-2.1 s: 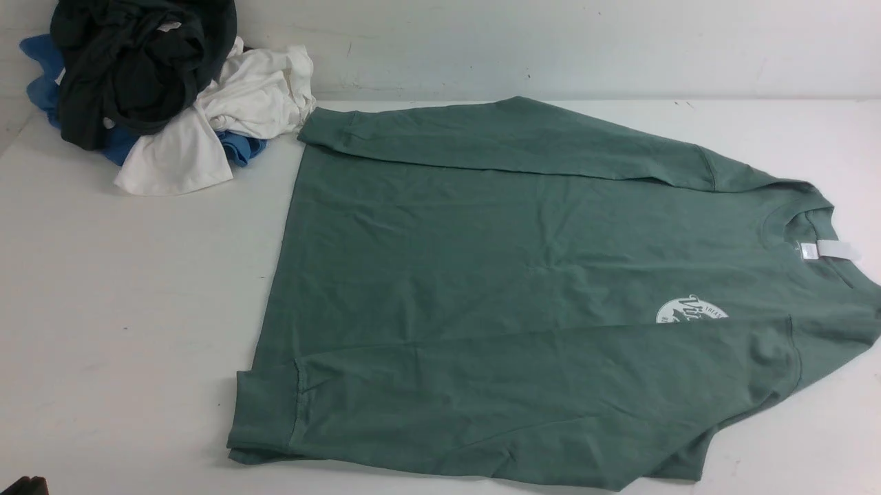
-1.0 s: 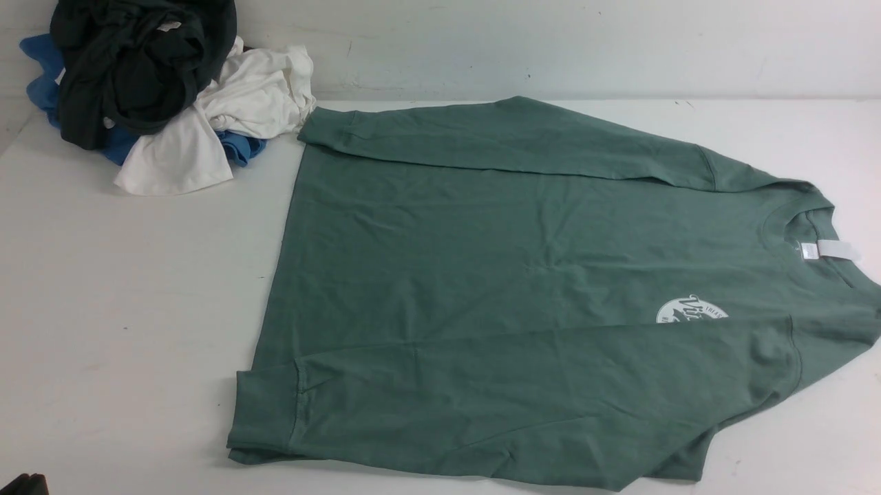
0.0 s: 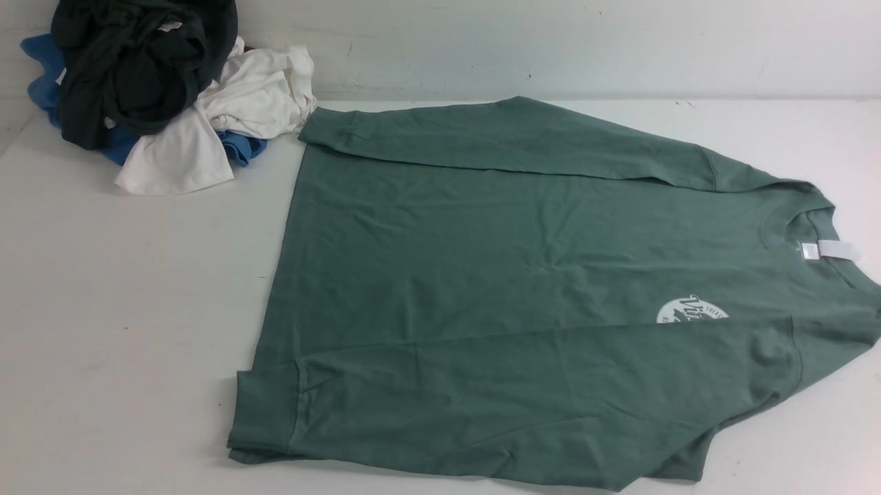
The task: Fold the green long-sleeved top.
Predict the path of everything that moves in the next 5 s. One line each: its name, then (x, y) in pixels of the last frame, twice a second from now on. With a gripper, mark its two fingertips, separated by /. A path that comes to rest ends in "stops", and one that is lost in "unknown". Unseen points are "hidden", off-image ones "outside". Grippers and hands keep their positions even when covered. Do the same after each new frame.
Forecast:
green long-sleeved top: (531, 293) (531, 293) (531, 293) (531, 293) (531, 293) (523, 282) (523, 281) (523, 281) (547, 317) (562, 338) (562, 338)
robot's left gripper: outside (209, 383)/(211, 383) (250, 376)/(290, 382) (238, 394)/(276, 398) (252, 396)/(260, 397) (251, 216)/(254, 217) (298, 187)/(311, 190) (326, 199)/(347, 200) (342, 198)/(360, 199) (312, 188)/(340, 188) (304, 187)/(330, 185)
robot's right gripper: outside (823, 336)/(823, 336) (696, 382)/(696, 382) (690, 374)/(690, 374) (688, 364)/(688, 364) (688, 358)/(688, 358) (687, 359)/(687, 359) (597, 365)/(598, 365) (631, 472)/(631, 472) outside (675, 485)/(675, 484)

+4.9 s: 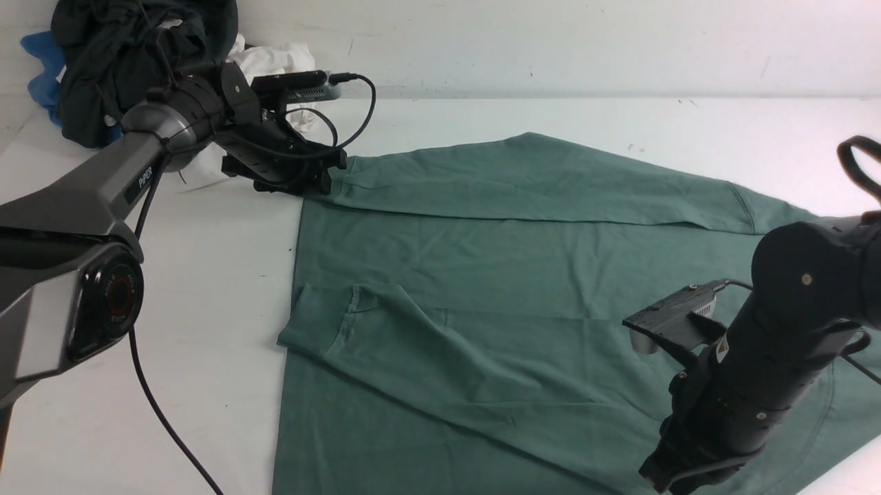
robot's left gripper: (306, 188)/(331, 186) (299, 193)/(326, 194) (309, 168)/(312, 168) (303, 180)/(317, 182) (302, 183)/(323, 185) (312, 178)/(313, 178) (301, 172)/(316, 173) (299, 176)/(322, 176) (315, 123)/(317, 123) (307, 323)/(310, 323) (298, 380)/(305, 382)
robot's right gripper: (675, 485)/(675, 484) (667, 472)/(667, 472) (660, 464)/(660, 464) (652, 451)/(652, 451) (648, 441)/(648, 441) (647, 438)/(648, 438) (644, 423)/(644, 423) (644, 424)/(644, 423) (657, 420)/(658, 419) (735, 334)/(735, 334) (729, 325)/(729, 324)

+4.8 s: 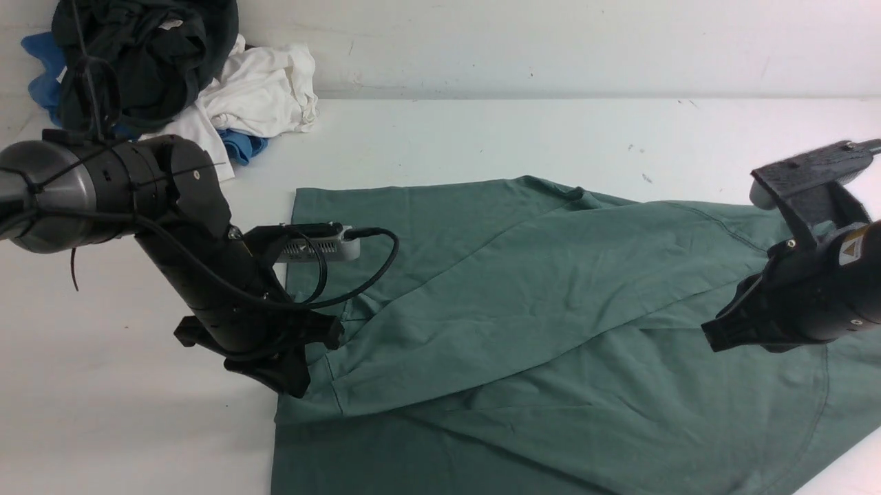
green long-sleeved top: (562, 351) (562, 351) (562, 351) (562, 351) (531, 353) (512, 355) (496, 307) (524, 285) (530, 279) (527, 276) (525, 272)
robot's left gripper: (297, 391)/(299, 391) (264, 393)/(297, 405) outside outside (172, 456)/(173, 458) (152, 429)/(154, 431) (150, 318)/(153, 320) (254, 161)/(260, 163) (237, 151)/(274, 163) (363, 254)/(366, 255) (370, 291)/(370, 291)
robot's right gripper: (729, 325)/(730, 325) (729, 325)/(729, 325) (698, 339)/(698, 339) (679, 349)/(679, 348) (736, 468)/(742, 451) outside/(752, 463) (785, 364)/(787, 360) (719, 237)/(725, 231) (689, 191)/(710, 177) (536, 310)/(536, 310) (530, 265)/(530, 265)

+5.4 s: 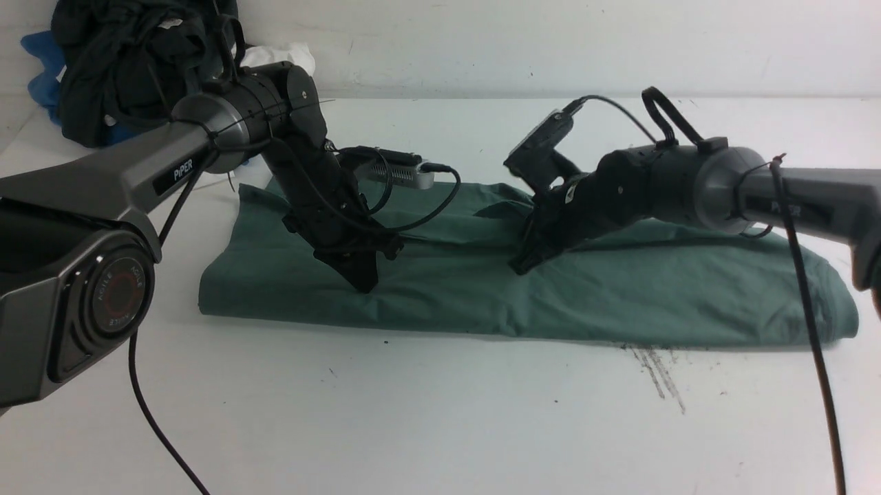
green long-sleeved top: (523, 269) (523, 269) (520, 267) (504, 255) (491, 243) (511, 264) (516, 272) stops
robot's left gripper: (370, 292)/(370, 292) (368, 291)/(368, 291) (371, 291)/(371, 291) (374, 290)/(374, 290) (375, 279)/(375, 279) (401, 218)/(401, 218) (366, 214)/(366, 215) (279, 184)/(279, 184) (248, 163)/(248, 163) (224, 126)/(224, 126) (153, 187)/(153, 187)
robot's right gripper: (531, 234)/(531, 234) (592, 163)/(592, 163) (518, 253)/(518, 253) (496, 197)/(496, 197) (541, 171)/(541, 171) (572, 272)/(572, 272) (546, 192)/(546, 192) (539, 165)/(539, 165) (775, 112)/(776, 112) (824, 310)/(865, 316) (807, 325)/(846, 331)

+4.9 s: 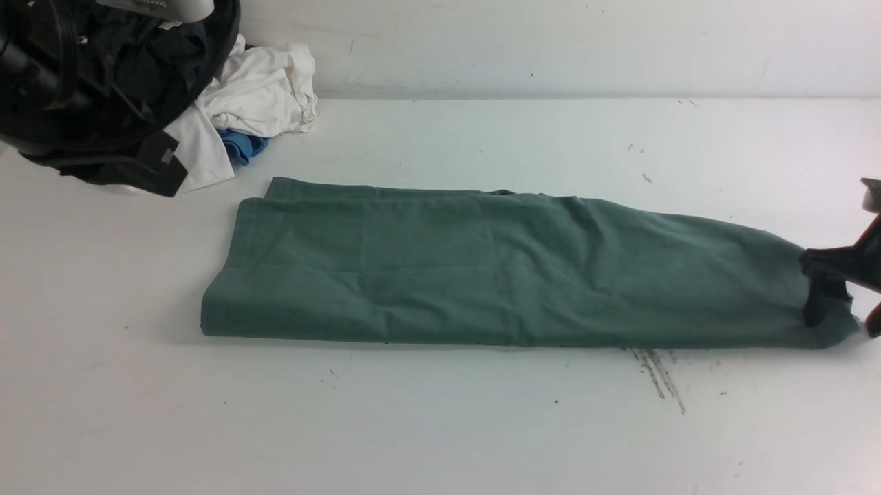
green long-sleeved top: (516, 272) (544, 267) (542, 257) (474, 275) stops
robot's left gripper: (169, 184)/(169, 184) (124, 288)/(124, 288) (142, 297)/(142, 297) (166, 320)/(166, 320) (243, 310)/(243, 310) (391, 276)/(391, 276) (317, 287)/(317, 287) (270, 182)/(270, 182) (121, 290)/(121, 290) (72, 331)/(72, 331) outside
robot's right gripper: (803, 326)/(856, 335) (871, 254)/(875, 254) (618, 114)/(622, 114) (356, 260)/(364, 260) (383, 204)/(412, 186) (545, 218)/(546, 218) (549, 291)/(549, 291) (603, 134)/(603, 134) outside (873, 260)/(873, 260) (827, 405)/(827, 405)

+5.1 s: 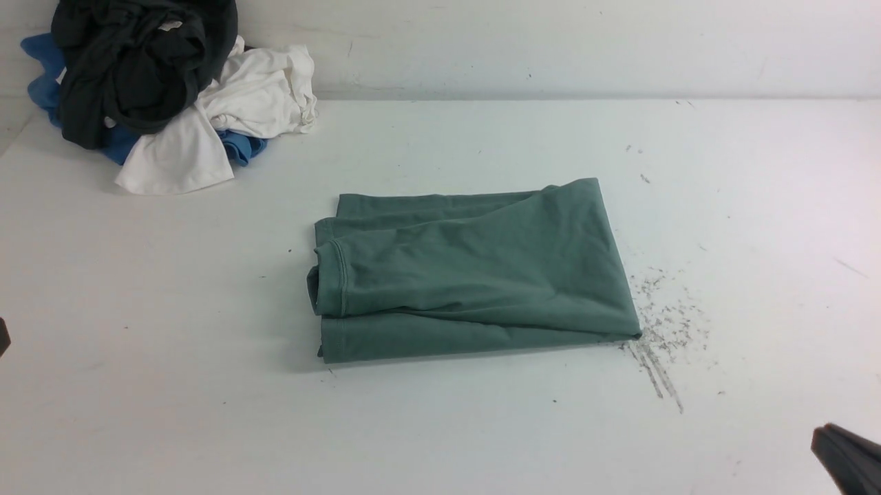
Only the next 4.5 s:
robot's left gripper: outside (2, 339)/(2, 339) (2, 339)/(2, 339) (2, 339)/(2, 339) outside outside stops
robot's right gripper: (832, 434)/(833, 434) outside outside stops

